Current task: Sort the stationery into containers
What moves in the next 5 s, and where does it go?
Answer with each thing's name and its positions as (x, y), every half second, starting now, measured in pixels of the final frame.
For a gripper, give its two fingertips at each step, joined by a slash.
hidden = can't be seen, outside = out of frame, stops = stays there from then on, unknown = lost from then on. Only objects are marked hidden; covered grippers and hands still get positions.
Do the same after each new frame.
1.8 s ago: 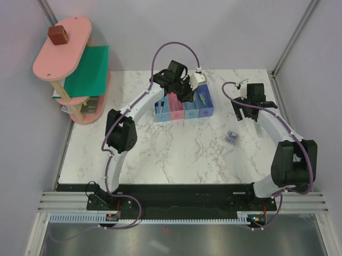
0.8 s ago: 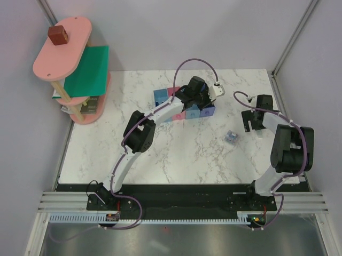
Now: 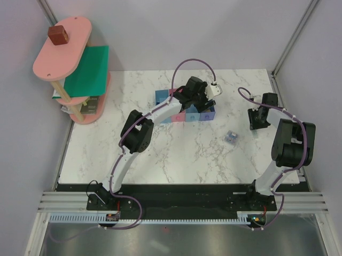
pale green highlighter: (255, 128) (255, 128) (254, 115) (241, 99) (216, 98) (192, 97) (177, 97) hidden hidden (174, 106) hidden
robot's left gripper: (203, 96)/(208, 108) (201, 88)/(210, 103) (194, 80)/(203, 95) (165, 111)/(172, 128) (151, 123)/(157, 141) (152, 127)/(156, 145) (153, 126)/(157, 144) (153, 123)/(158, 141) (155, 116)/(161, 134) stops
robot's right gripper: (251, 129)/(256, 128) (252, 130)/(255, 129) (254, 119)/(257, 118) (229, 85)/(232, 84) (194, 90)/(196, 89) (178, 94)/(180, 93) (176, 98)/(178, 97) (174, 105)/(182, 99) (195, 95)/(204, 83) (239, 143)/(243, 128) (234, 151)/(238, 136)

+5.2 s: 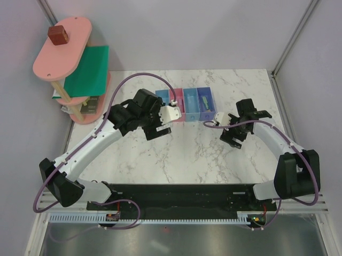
clear jar of paper clips: hidden hidden (231, 138) (231, 138) hidden hidden (220, 100) stops
robot's left gripper: (153, 113)/(159, 133) (152, 113)/(158, 133) (151, 113)/(157, 132) (157, 112)/(163, 131) (187, 91)/(196, 105) (201, 104)/(208, 111) (208, 95)/(215, 102) (210, 102)/(213, 109) (213, 99)/(215, 107) (216, 100)/(218, 109) (218, 101)/(219, 109)
robot's right gripper: (231, 146)/(236, 132) (229, 145)/(234, 132) (232, 141)/(234, 136) (235, 135)/(238, 128) (243, 123)/(247, 114) (228, 112)/(232, 103) (221, 110)/(225, 101) stops

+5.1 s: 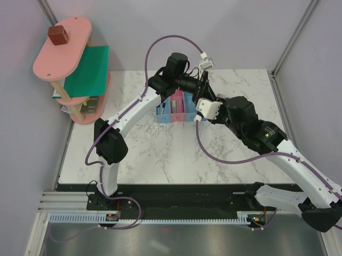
clear jar of paper clips: (220, 100) (220, 100) (220, 100) (219, 100) (211, 98) (191, 94) hidden hidden hidden hidden hidden
robot's left gripper: (218, 101)/(219, 109) (218, 102)/(219, 107) (218, 102)/(219, 107) (218, 102)/(219, 108) (209, 101)/(213, 106) (182, 90)/(189, 97) (181, 92)/(183, 102) (189, 88)/(189, 99) (191, 96)/(190, 107) (190, 101)/(189, 112) (189, 106)/(187, 116)
robot's right gripper: (222, 108)/(226, 99) (222, 108)/(226, 99) (222, 107)/(226, 99) (220, 113)/(228, 92) (224, 111)/(235, 91) (229, 116)/(240, 97) (231, 120)/(241, 101) (233, 124)/(243, 106) stops

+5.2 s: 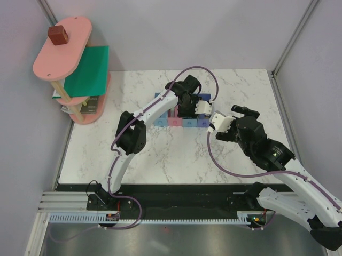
four-compartment blue and pink organizer: (183, 110) (184, 115) (185, 116) (185, 116) (185, 116) (185, 116) (185, 116) (184, 118) (184, 119) stops
pale green highlighter: (172, 111) (173, 115) (174, 115) (175, 116) (175, 116) (175, 116) (175, 116) (174, 118) (174, 119) hidden hidden
robot's left gripper: (189, 109)/(187, 119) (191, 115)/(188, 125) (192, 114)/(190, 124) (193, 112)/(191, 124) (195, 107)/(194, 121) (187, 94)/(188, 108) (171, 99)/(172, 111) (171, 106)/(173, 119) (171, 109)/(172, 121) (170, 114)/(172, 125) (171, 119)/(172, 130)

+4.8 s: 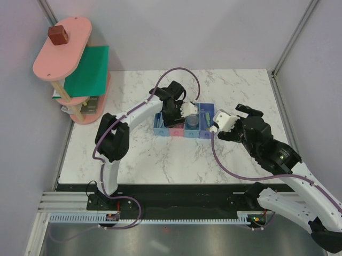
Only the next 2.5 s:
robot's left gripper: (170, 117)/(172, 128) (172, 120)/(173, 131) (172, 115)/(175, 126) (122, 84)/(138, 97) (104, 107)/(124, 120) (107, 108)/(126, 121)
robot's right gripper: (233, 125)/(245, 107) (233, 125)/(245, 107) (234, 124)/(246, 106) (229, 123)/(245, 105) (238, 126)/(258, 110) (240, 130)/(260, 115)

